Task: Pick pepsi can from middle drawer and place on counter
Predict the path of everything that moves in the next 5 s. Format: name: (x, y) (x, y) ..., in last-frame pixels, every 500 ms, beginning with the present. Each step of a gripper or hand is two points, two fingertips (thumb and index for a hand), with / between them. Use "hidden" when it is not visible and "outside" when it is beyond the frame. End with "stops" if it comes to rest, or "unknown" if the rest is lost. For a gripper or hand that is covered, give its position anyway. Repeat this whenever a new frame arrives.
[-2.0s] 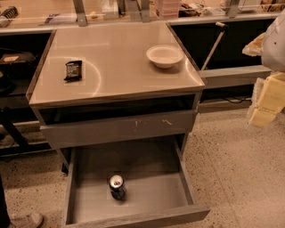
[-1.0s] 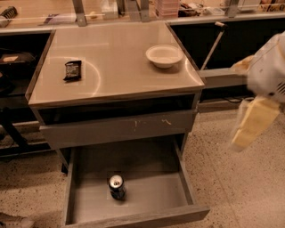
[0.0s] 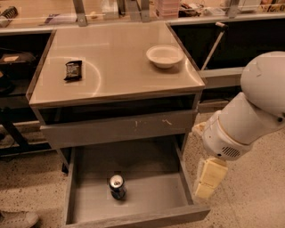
robot gripper: (199, 199)/(193, 129) (185, 207)/(182, 138) (163, 212)/(162, 149) (149, 216)/(150, 157) (144, 221)/(147, 162) (136, 220)/(140, 167) (131, 216)/(135, 168) (125, 212)/(132, 166) (118, 204)/(130, 160) (118, 204)/(130, 161) (115, 204)/(127, 161)
human hand: outside outside outside outside (1, 165)/(0, 175) (8, 160)/(3, 171) outside (2, 156)/(0, 169) outside (2, 166)/(0, 179) (4, 167)/(1, 178)

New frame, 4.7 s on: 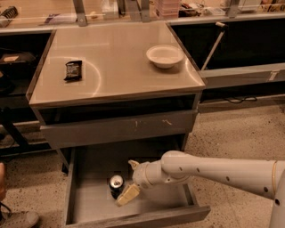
blue pepsi can: (118, 187) (118, 187) (118, 187) (118, 187) (118, 187) (117, 187) (117, 187) (116, 184) (114, 177) (114, 171) (112, 162)
robot gripper: (118, 204)/(129, 162) (113, 203)/(126, 161) (110, 204)/(123, 163) (106, 205)/(120, 164) (105, 199)/(116, 168) (106, 193)/(112, 173) (107, 190)/(111, 174) (105, 187)/(110, 171) (102, 179)/(108, 163) (100, 171)/(108, 156) (98, 163)/(107, 147)
human hand: (2, 164)/(0, 176) (5, 169)/(1, 179) (6, 171)/(1, 181) outside outside outside outside outside outside outside outside

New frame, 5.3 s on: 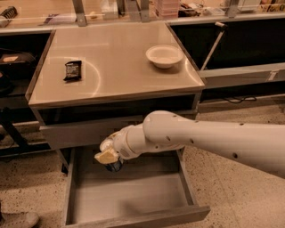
blue pepsi can: (111, 155) (108, 142) (106, 134) (108, 118) (109, 94) (108, 73) (105, 57) (107, 52) (112, 55) (114, 60) (115, 62)
robot gripper: (95, 157)/(106, 139) (90, 143)/(101, 125) (87, 136)/(98, 117) (88, 119)/(100, 100) (90, 94)/(102, 75) (89, 73)/(100, 55) (87, 55)/(98, 39) (91, 49)/(101, 34) (97, 50)/(106, 37) (100, 55)/(109, 42) (102, 56)/(110, 44)

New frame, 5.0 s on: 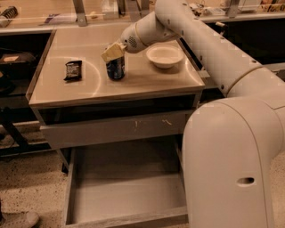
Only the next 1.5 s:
robot gripper: (102, 56)/(110, 44) (101, 56)/(110, 44) (100, 61)/(116, 41) (99, 66)/(121, 38)

